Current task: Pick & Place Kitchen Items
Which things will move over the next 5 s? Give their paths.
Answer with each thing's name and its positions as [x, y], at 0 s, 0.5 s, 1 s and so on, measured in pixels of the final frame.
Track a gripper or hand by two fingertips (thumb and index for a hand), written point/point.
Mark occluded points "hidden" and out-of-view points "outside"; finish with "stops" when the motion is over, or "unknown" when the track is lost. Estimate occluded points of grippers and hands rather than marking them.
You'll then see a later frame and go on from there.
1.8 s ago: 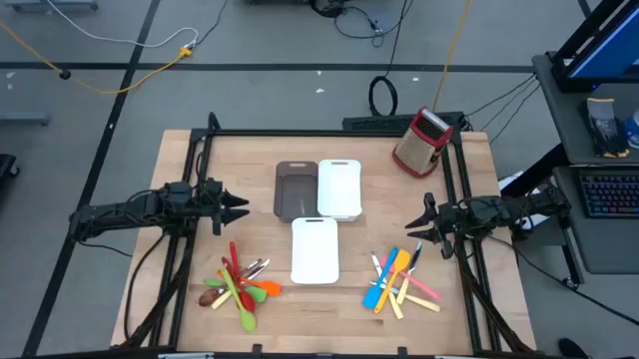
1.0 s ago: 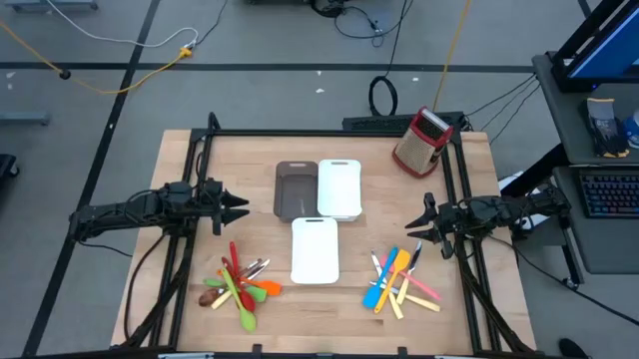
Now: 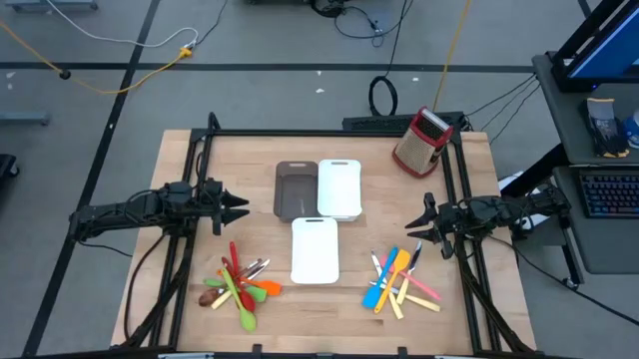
robot's right gripper: [408, 234]/[406, 228] [408, 234]/[406, 228] [408, 234]/[406, 228] [406, 226]/[405, 220] [405, 213]/[405, 206] [406, 209]/[407, 203] [415, 196]/[414, 192] [391, 218]/[390, 215] [387, 236]/[388, 236] [402, 246]/[402, 246] [404, 251]/[404, 251]

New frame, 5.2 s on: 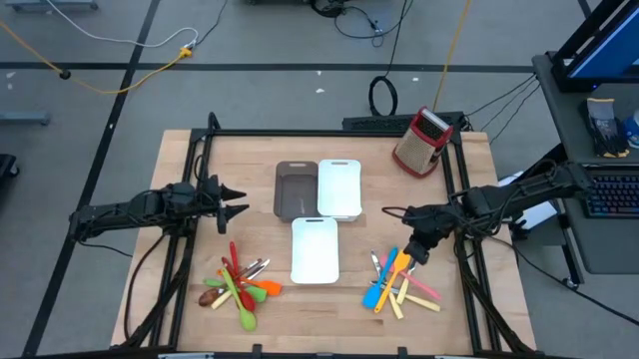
human hand: outside outside outside outside outside [589, 354]/[540, 322] [562, 347]/[518, 313] [556, 346]/[513, 307] [544, 340]/[498, 301] [554, 343]/[519, 315] [580, 353]/[564, 343]
robot's right gripper: [405, 253]/[405, 253] [405, 253]/[405, 253] [405, 253]/[405, 253] [405, 253]/[405, 253] [407, 254]/[407, 254] [411, 271]/[411, 271] [413, 275]/[413, 275] [414, 275]/[414, 275] stops

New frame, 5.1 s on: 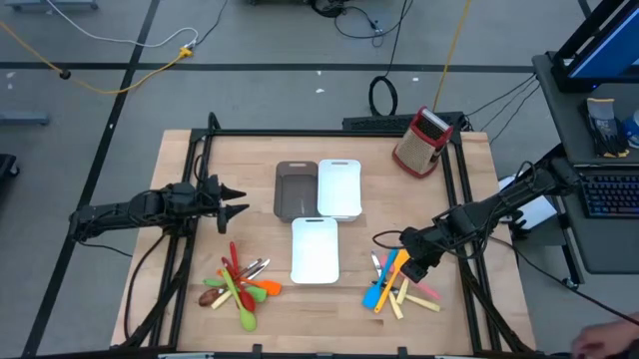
human hand: [585, 355]/[573, 349] [608, 348]/[598, 346] outside outside outside outside outside outside outside outside outside
robot's right gripper: [411, 278]/[417, 272] [410, 278]/[416, 272] [408, 275]/[414, 269] [417, 283]/[424, 277] [418, 289]/[426, 282] stops

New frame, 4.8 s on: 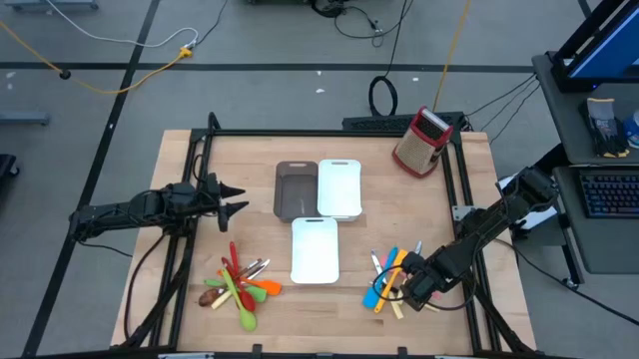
pink spatula: [408, 276] [408, 276] [409, 276] [410, 276] [411, 276] [411, 276] [411, 276] [413, 275] [415, 274] [417, 272] [421, 269]
robot's right gripper: [422, 291]/[428, 283] [421, 292]/[427, 284] [425, 290]/[431, 283] [429, 292]/[433, 287] [429, 291]/[430, 289] [436, 284]/[436, 284] [435, 285]/[436, 284] [426, 285]/[436, 274] [427, 289]/[437, 278] [434, 285]/[435, 283] [437, 287]/[439, 285]

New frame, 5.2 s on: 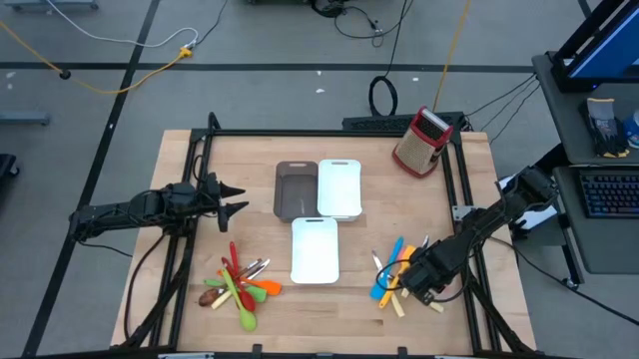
pink spatula: [422, 267] [430, 262] [438, 257] [394, 258] [356, 249] [347, 219] [343, 200] [338, 193] stops
robot's right gripper: [442, 284]/[444, 282] [459, 270]/[461, 268] [466, 263]/[468, 261] [415, 273]/[417, 271] [363, 276]/[365, 275] [352, 238]/[355, 239] [347, 204]/[350, 206] [339, 210]/[342, 211] [338, 206]/[341, 208] stops

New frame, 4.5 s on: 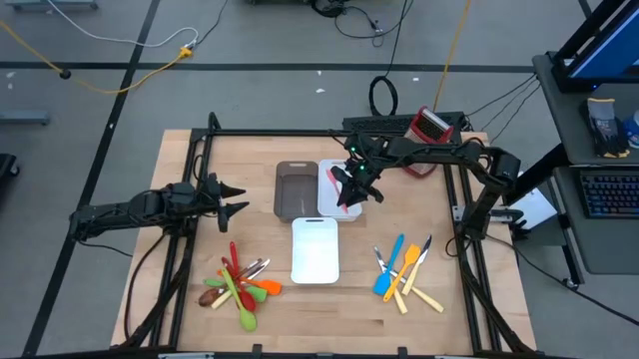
robot's right gripper: [338, 206]/[341, 208] [337, 204]/[341, 206] [335, 202]/[344, 205] [344, 203]/[351, 206] [372, 223]/[377, 223] [399, 242]/[399, 242] [416, 254]/[416, 254] [414, 258]/[416, 258] [409, 259]/[418, 259] [402, 256]/[415, 258] [396, 266]/[407, 268]

